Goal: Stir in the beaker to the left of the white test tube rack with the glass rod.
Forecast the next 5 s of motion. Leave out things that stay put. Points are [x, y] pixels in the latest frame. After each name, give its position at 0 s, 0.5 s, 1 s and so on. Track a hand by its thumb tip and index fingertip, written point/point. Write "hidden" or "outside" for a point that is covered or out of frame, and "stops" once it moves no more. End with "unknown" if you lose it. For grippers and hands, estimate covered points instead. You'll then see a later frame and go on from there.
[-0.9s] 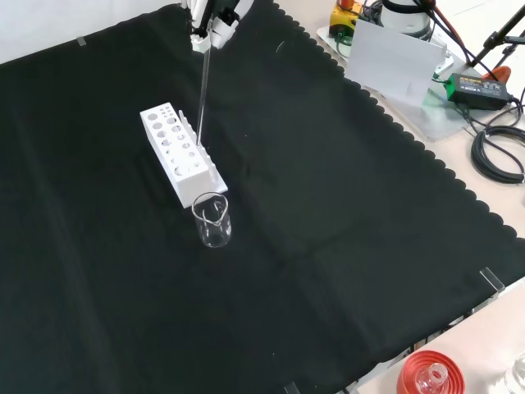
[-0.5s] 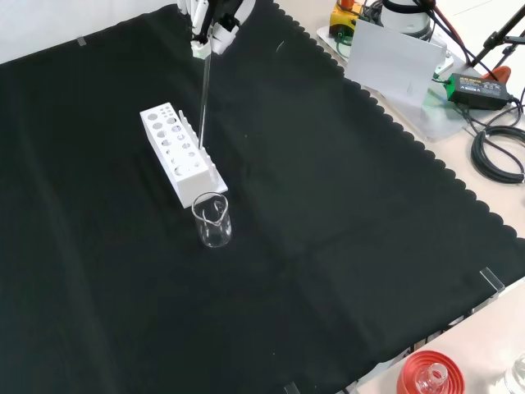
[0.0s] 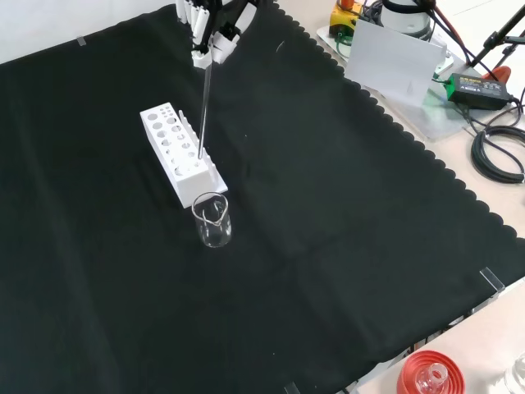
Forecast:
glass stirring rod: [206, 98] [212, 122] [215, 140] [213, 150] [208, 164] [209, 182] [207, 191] [199, 189] [198, 182] [208, 187] [217, 191]
white five-fingered robot hand: [217, 57]/[203, 62] [221, 78]/[209, 85] [224, 96]/[211, 105] [220, 108]/[208, 116] [214, 123]/[202, 131] [213, 143]/[202, 151] [210, 153]/[199, 161] [198, 150]/[188, 159] [196, 142]/[185, 151] [208, 148]/[198, 157] [221, 154]/[210, 163]

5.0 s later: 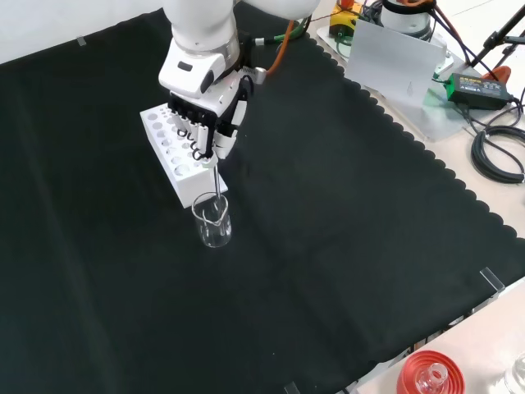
glass stirring rod: [217, 191] [206, 188] [195, 184] [207, 185] [219, 187] [223, 190] [221, 194] [212, 200] [213, 194] [214, 187] [215, 181]
white five-fingered robot hand: [221, 154]/[210, 163] [205, 149]/[195, 158] [190, 144]/[180, 153] [207, 146]/[196, 155] [224, 148]/[213, 157] [229, 151]/[218, 160] [227, 155]/[217, 164] [218, 164]/[208, 173] [218, 157]/[208, 165] [219, 149]/[208, 157] [219, 143]/[208, 151]

